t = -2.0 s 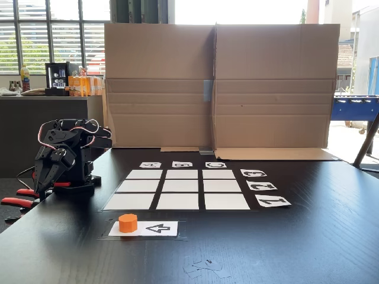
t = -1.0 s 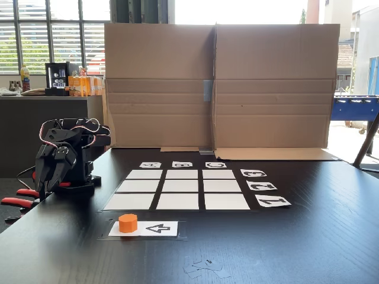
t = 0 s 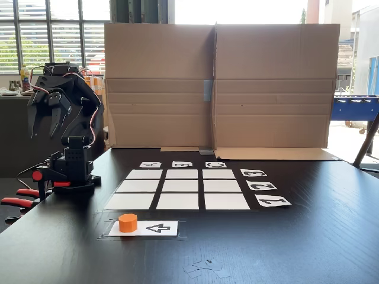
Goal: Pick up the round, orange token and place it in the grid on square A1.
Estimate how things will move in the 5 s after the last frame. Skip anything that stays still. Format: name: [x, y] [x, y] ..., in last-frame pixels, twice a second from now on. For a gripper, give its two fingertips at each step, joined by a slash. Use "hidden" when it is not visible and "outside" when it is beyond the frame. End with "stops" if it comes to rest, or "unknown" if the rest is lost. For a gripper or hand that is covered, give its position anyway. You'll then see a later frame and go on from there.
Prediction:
orange token: [128, 223] [128, 223] [128, 223] [128, 223] [128, 223] [128, 223] [128, 223] [128, 223] [128, 223] [126, 217] [124, 189]
black robot gripper: [31, 138]/[51, 138] [49, 148]/[71, 147] [65, 161]/[92, 157] [87, 178]/[116, 172] [101, 199]/[134, 194] [103, 211]/[140, 205] [108, 221]/[144, 212] [115, 225]/[150, 218] [117, 227]/[147, 221] [116, 222]/[138, 219] [114, 195]/[136, 191]

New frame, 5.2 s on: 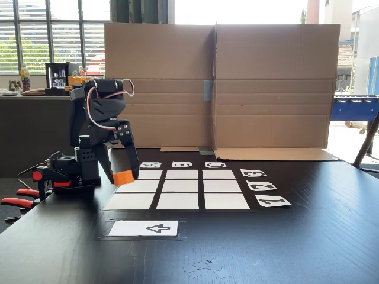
orange token: [123, 177] [111, 141] [108, 154] [113, 179] [121, 189] [127, 193] [128, 195] stops
black robot gripper: [113, 184]/[136, 179] [102, 149]/[124, 144] [99, 159]/[120, 156] [104, 183]/[123, 180] [113, 193]/[130, 189] [118, 198]/[136, 193] [119, 200]/[138, 195] [120, 201]/[140, 196] [118, 195]/[143, 187] [114, 178]/[139, 170] [93, 155]/[117, 146]

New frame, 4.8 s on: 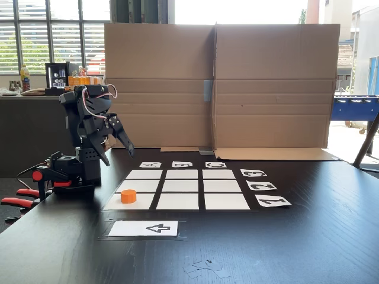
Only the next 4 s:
black robot gripper: [108, 166]/[131, 157] [70, 138]/[94, 129] [44, 131]/[67, 124] [37, 155]/[55, 153] [34, 174]/[47, 173] [34, 183]/[43, 182] [34, 187]/[41, 187] [34, 192]/[38, 192] [34, 193]/[37, 193]

